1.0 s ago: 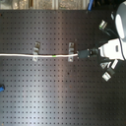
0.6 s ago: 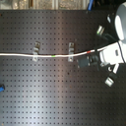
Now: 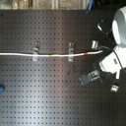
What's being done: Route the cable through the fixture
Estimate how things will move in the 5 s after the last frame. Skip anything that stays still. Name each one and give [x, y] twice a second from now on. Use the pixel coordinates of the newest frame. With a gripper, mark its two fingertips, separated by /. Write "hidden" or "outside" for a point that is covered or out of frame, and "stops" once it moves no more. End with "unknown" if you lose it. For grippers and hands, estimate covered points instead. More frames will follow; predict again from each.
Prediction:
white cable with colored markers: [59, 56] [57, 56] [55, 56] [56, 56] [57, 55] [57, 56] [56, 56] [55, 56] [55, 56] stops
robot's right gripper: [111, 56]/[112, 55] [108, 55]/[109, 54] [103, 57]/[104, 56] [106, 58]/[106, 57] [108, 56]/[109, 55] [109, 53]/[109, 52] [105, 52]/[105, 50] [101, 52]/[102, 50] [104, 52]/[104, 51] [105, 55]/[104, 54] [103, 60]/[103, 59]

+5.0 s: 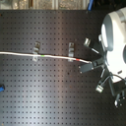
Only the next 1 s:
robot's right gripper: [103, 60]/[103, 59] [103, 59]/[102, 58] [100, 59]/[99, 58]

